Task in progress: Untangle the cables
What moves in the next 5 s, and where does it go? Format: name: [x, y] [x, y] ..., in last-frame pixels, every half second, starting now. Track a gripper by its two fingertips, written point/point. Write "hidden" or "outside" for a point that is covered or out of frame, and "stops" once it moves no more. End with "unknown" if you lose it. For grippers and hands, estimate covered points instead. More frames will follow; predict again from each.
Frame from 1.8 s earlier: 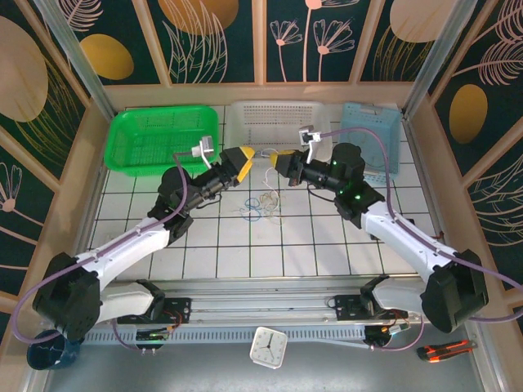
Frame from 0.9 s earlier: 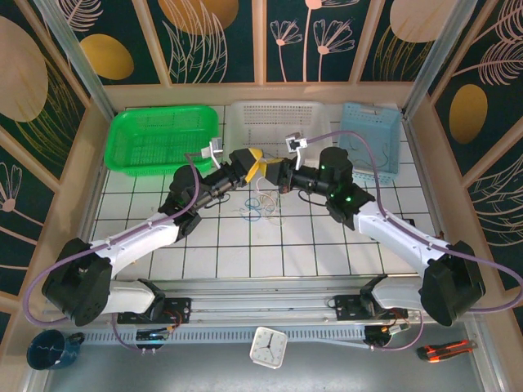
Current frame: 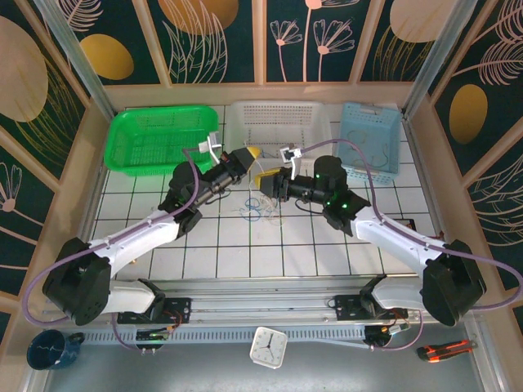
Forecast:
thick white cable: [260, 181] [263, 143] [270, 132] [266, 108] [260, 93] [247, 89] [224, 97] [193, 105] [162, 110] [167, 110] [176, 108]
blue cable: [253, 209] [253, 209] [253, 209] [263, 206] [268, 204] [268, 205] [266, 204] [256, 206] [243, 211] [235, 212] [231, 214]
yellow cable: [268, 204] [268, 204] [266, 202] [269, 199] [271, 200] [272, 202] [268, 202] [255, 204] [236, 208] [230, 210] [227, 212]
thin pale yellow cable: [266, 212] [263, 211] [261, 209] [261, 208] [262, 208] [263, 208] [261, 208] [249, 211] [232, 215] [226, 217] [225, 218]
robot's left gripper: [258, 150]/[258, 150] [263, 94]/[263, 94] [273, 73]/[273, 73] [264, 29]/[264, 29] outside outside outside outside outside outside outside
robot's right gripper: [255, 179]/[258, 177] [259, 183]/[270, 178] [257, 180]/[270, 177] [261, 182]/[269, 182] [268, 194]/[276, 194] [266, 192]/[279, 192] [267, 195]/[276, 195] [275, 198]/[281, 199] [272, 195]/[280, 196] [240, 202]/[252, 197] [216, 216]/[229, 208]

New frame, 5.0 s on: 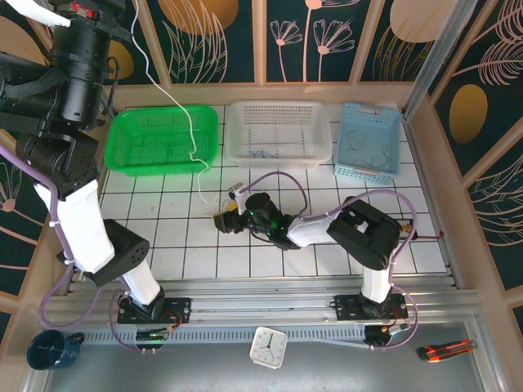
thick white cable: [176, 108] [177, 106] [179, 105] [180, 103] [169, 107] [106, 130] [136, 120] [154, 124] [141, 133] [175, 111] [157, 129]
blue cable: [231, 214] [230, 213] [244, 212] [258, 211] [269, 211] stops
yellow cable: [227, 212] [226, 210] [245, 209] [263, 209] [278, 208] [281, 207] [279, 206] stops
thin pale yellow cable: [225, 218] [225, 217] [242, 217] [259, 216] [272, 215] stops
robot's left gripper: outside outside outside outside outside outside outside outside outside outside [139, 32]/[139, 32]
robot's right gripper: [216, 216]/[229, 208] [216, 200]/[223, 196] [253, 195]/[253, 195] [282, 195]/[282, 195] [290, 191]/[290, 191] [294, 191]/[294, 191] [288, 190]/[288, 190] [283, 193]/[284, 194] [278, 190]/[278, 190] stops

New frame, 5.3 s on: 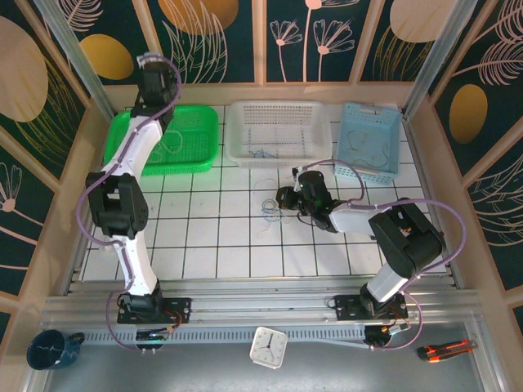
thick white cable: [163, 141] [163, 149] [170, 149] [176, 149] stops
robot's left gripper: [154, 79]/[154, 79] [157, 101]/[158, 101] [145, 111]/[172, 104] [154, 108]/[180, 99] [195, 158]/[216, 151] [218, 171]/[238, 166] [236, 180]/[253, 178] [249, 187]/[262, 187] [258, 196]/[269, 197] [264, 203]/[274, 204] [266, 204]/[276, 205]
robot's right gripper: [278, 194]/[278, 194] [278, 194]/[278, 194] [280, 194]/[280, 194] [280, 189]/[280, 189] [284, 184]/[284, 184] [290, 186]/[290, 186] [283, 181]/[283, 181] [279, 178]/[279, 178] stops

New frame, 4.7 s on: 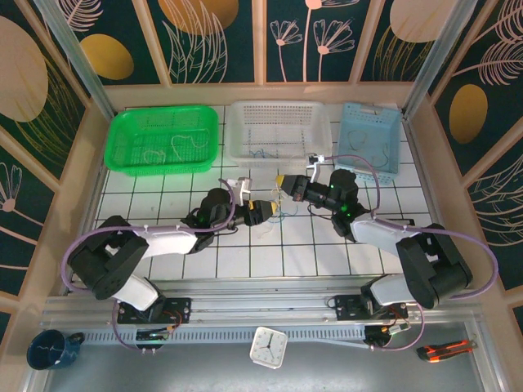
yellow cable: [277, 198] [276, 196] [272, 197] [265, 198] [260, 196] [260, 181] [260, 167] [260, 155] [260, 153] stops
robot's left gripper: [265, 205]/[275, 206] [267, 201]/[277, 202] [271, 201]/[271, 201] [251, 196]/[251, 196] [243, 186]/[243, 186] [240, 136]/[240, 136] [243, 144]/[243, 144] [244, 156]/[244, 156] [245, 156]/[245, 156] [247, 153]/[247, 153] [249, 152]/[249, 152]
robot's right gripper: [278, 178]/[278, 178] [276, 178]/[276, 178] [277, 178]/[277, 178] [296, 181]/[296, 181] [280, 194]/[280, 194] [278, 207]/[278, 207] [270, 195]/[277, 197] [272, 179]/[283, 181] [279, 169]/[290, 170] [275, 160]/[284, 159] [273, 150]/[280, 148]

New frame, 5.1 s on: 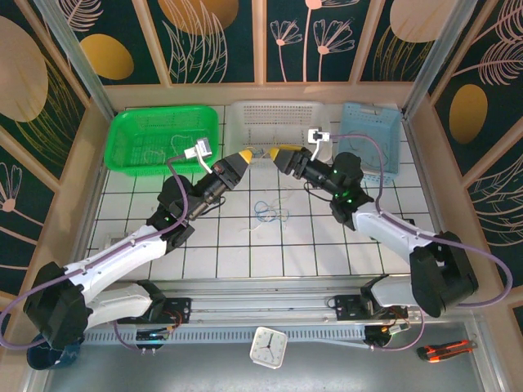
yellow cable: [262, 152] [261, 153] [274, 150] [319, 143] [364, 136] [367, 146] [369, 153] [371, 158] stops
robot's left gripper: [249, 152]/[249, 152] [249, 152]/[249, 152] [245, 155]/[245, 155] [238, 157]/[249, 153] [229, 164]/[246, 160] [228, 168]/[246, 165] [226, 175]/[247, 172] [230, 196]/[250, 196] [242, 207]/[260, 211] [250, 207]/[261, 209] [261, 190]/[261, 190]
robot's right gripper: [272, 150]/[279, 148] [272, 145]/[272, 145] [298, 143]/[298, 143] [331, 124]/[331, 124] [384, 127]/[384, 127] [382, 127]/[391, 138] [339, 129]/[349, 136] [293, 183]/[304, 186] [288, 202]/[299, 203] [288, 201]/[299, 203] [281, 201]/[293, 200]

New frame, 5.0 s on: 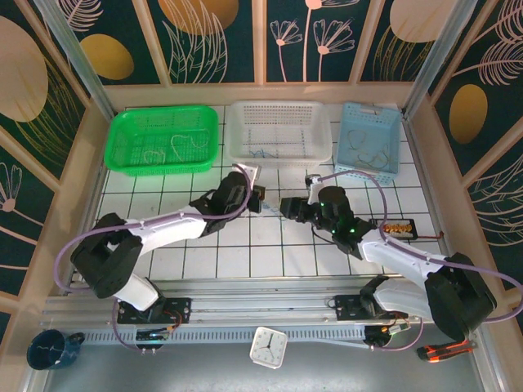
blue cable: [269, 207] [271, 195] [273, 179] [278, 157] [284, 137] [268, 117] [281, 117] [268, 134] [263, 142] stops
robot's left gripper: [262, 189]/[262, 189] [274, 174]/[274, 174] [278, 148]/[278, 148] [275, 105]/[275, 105] [264, 62]/[264, 62] [257, 51]/[257, 51] [261, 55]/[261, 55] [255, 80]/[280, 83] [240, 82]/[270, 84] [216, 147]/[243, 145] [200, 170]/[223, 163]
robot's right gripper: [281, 201]/[293, 200] [267, 193]/[279, 189] [265, 193]/[276, 190] [271, 200]/[278, 200] [274, 206]/[280, 205] [272, 199]/[282, 198] [280, 191]/[292, 190] [297, 183]/[309, 185] [291, 188]/[303, 190] [273, 195]/[285, 195] [256, 197]/[268, 194]

